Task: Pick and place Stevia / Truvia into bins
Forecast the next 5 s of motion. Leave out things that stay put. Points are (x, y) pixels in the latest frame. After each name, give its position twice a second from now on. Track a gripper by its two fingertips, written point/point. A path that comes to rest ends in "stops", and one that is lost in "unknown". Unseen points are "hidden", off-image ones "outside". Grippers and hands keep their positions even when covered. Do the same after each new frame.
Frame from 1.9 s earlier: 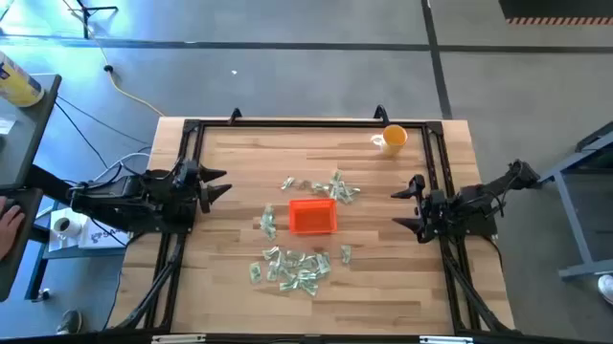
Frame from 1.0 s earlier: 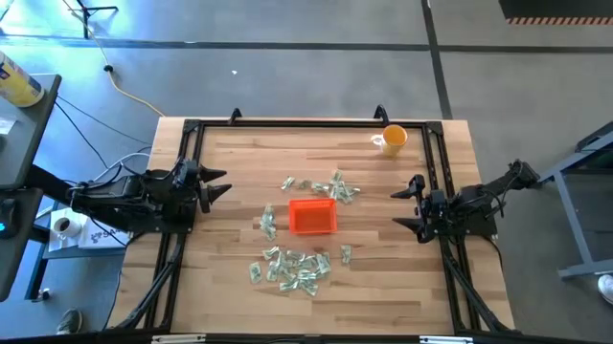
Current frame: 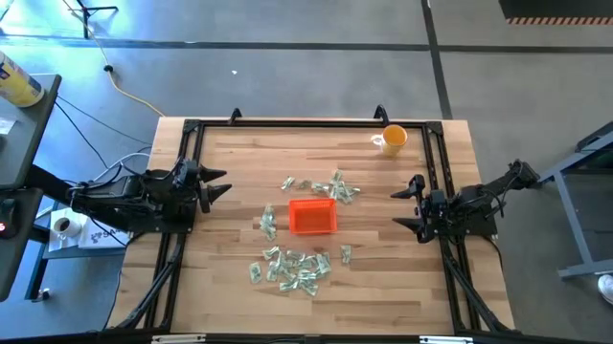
robot's left gripper: (227, 173)/(232, 186) (232, 182)/(232, 185) (231, 179)/(231, 174) (228, 175)/(230, 169) (227, 183)/(232, 181) (226, 190)/(232, 190) stops
robot's right gripper: (392, 219)/(389, 197) (392, 219)/(389, 197) (402, 206)/(399, 184) (389, 181)/(387, 173) (351, 178)/(362, 174) (346, 155)/(363, 149) (346, 170)/(360, 159) (352, 167)/(367, 155) (348, 185)/(354, 168) (337, 179)/(340, 169) (337, 179)/(338, 172)

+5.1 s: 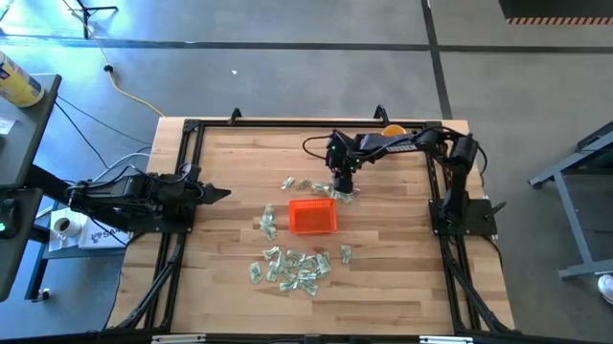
green sweetener packet 1: (336, 177) hidden (316, 147) (316, 182) (322, 209) (321, 217) stops
robot's right gripper: (337, 178)/(338, 172) (335, 170)/(335, 170) (316, 146)/(316, 146) (317, 184)/(317, 184) (325, 207)/(325, 204) (347, 195)/(351, 182) (347, 196)/(349, 189) (345, 206)/(347, 200) (352, 206)/(355, 198) (349, 210)/(354, 198) (355, 202)/(355, 201)

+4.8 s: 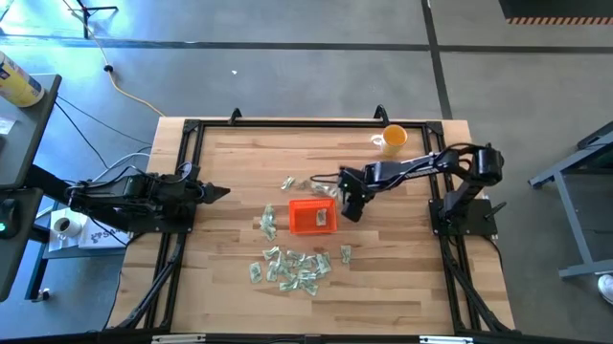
green sweetener packet 2: hidden (336, 190) (329, 202) (323, 214) (316, 226) stops
robot's left gripper: (224, 189)/(231, 190) (223, 189)/(230, 190) (223, 186)/(230, 187) (239, 192)/(247, 199) (270, 174)/(278, 180) (280, 179)/(290, 187) (293, 178)/(297, 182) (288, 178)/(288, 178) (294, 170)/(304, 176) (291, 176)/(298, 181) (291, 176)/(291, 176)
robot's right gripper: (351, 203)/(353, 199) (344, 192)/(344, 192) (325, 220)/(326, 217) (337, 206)/(342, 190) (365, 204)/(374, 189) (365, 198)/(375, 183) (364, 192)/(374, 179) stops

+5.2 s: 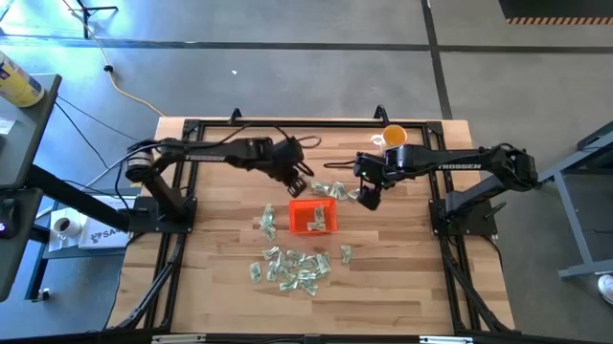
green sweetener packet 4: (351, 194) (351, 194) (351, 194) (351, 193) (344, 193) (323, 207) (322, 209) stops
robot's left gripper: (300, 180)/(300, 180) (309, 207)/(314, 214) (289, 211)/(296, 221) (276, 210)/(280, 215) (262, 208)/(264, 209) (262, 212)/(269, 218) (269, 210)/(276, 215) (271, 212)/(275, 215) (271, 211)/(279, 216) (271, 209)/(278, 214) (276, 214)/(280, 216)
robot's right gripper: (366, 192)/(374, 178) (372, 205)/(375, 189) (360, 198)/(359, 183) (360, 196)/(360, 190) (351, 197)/(351, 197) (329, 211)/(331, 203) (329, 207)/(334, 193) (331, 206)/(336, 193) (332, 206)/(337, 192) (333, 200)/(338, 187) (333, 199)/(338, 185)

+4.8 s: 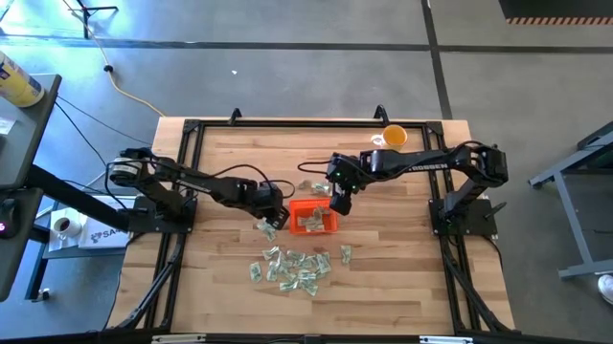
green sweetener packet 5: (265, 224) (267, 224) (278, 215) (298, 215) (310, 219) stops
green sweetener packet 6: (346, 253) (346, 253) (346, 253) (346, 253) (346, 253) hidden hidden hidden (315, 216) stops
robot's left gripper: (275, 213)/(281, 218) (277, 216)/(278, 217) (290, 207)/(290, 208) (308, 203)/(310, 206) (293, 204)/(298, 211) (280, 200)/(284, 206) (278, 201)/(282, 207) (271, 202)/(275, 208) (263, 206)/(268, 211) (267, 204)/(277, 213) (275, 211)/(277, 213)
robot's right gripper: (333, 199)/(338, 186) (333, 197)/(338, 184) (338, 203)/(342, 189) (350, 198)/(354, 186) (350, 211)/(352, 198) (355, 262)/(344, 250) (352, 258)/(346, 249) (335, 234)/(335, 233) (319, 219)/(320, 208) (323, 218)/(326, 200) (325, 207)/(328, 188)

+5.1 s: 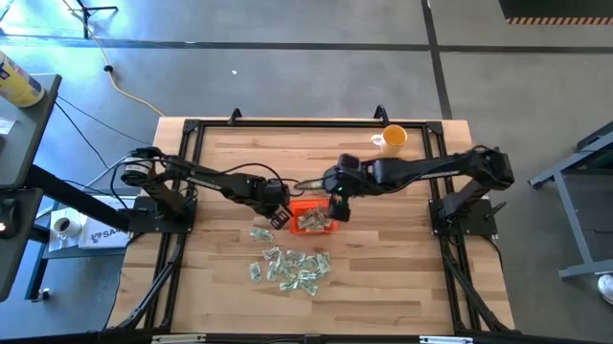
robot's left gripper: (277, 210)/(277, 210) (310, 210)/(311, 211) (270, 204)/(277, 218) (260, 227)/(263, 240) (259, 228)/(262, 241) (260, 239)/(260, 239) (265, 236)/(263, 250) (273, 237)/(271, 245) (275, 237)/(274, 239) (295, 212)/(295, 212) (302, 212)/(301, 222)
robot's right gripper: (327, 199)/(331, 180) (344, 188)/(350, 169) (344, 214)/(347, 195) (339, 227)/(338, 208) (336, 227)/(335, 208) (335, 221)/(336, 202) (338, 219)/(340, 200) (343, 220)/(344, 202) (341, 220)/(343, 201) (349, 205)/(353, 186) (350, 208)/(354, 189)

